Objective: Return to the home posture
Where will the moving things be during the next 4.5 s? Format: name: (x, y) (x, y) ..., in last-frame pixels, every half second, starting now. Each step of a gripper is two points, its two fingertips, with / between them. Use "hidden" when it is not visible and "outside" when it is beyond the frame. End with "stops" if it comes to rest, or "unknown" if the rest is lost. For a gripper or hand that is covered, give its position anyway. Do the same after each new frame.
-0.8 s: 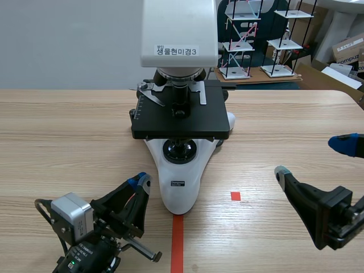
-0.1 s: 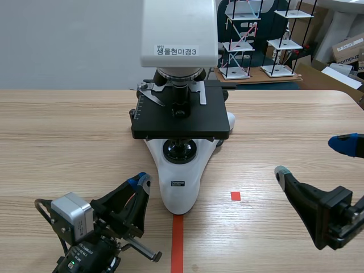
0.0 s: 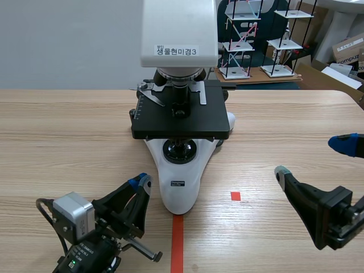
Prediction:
robot's left gripper: (151, 179)/(151, 179) (152, 181)/(152, 181) (150, 177)/(150, 177) (92, 187)/(122, 205) (35, 150)/(85, 191) (25, 158)/(73, 205) stops

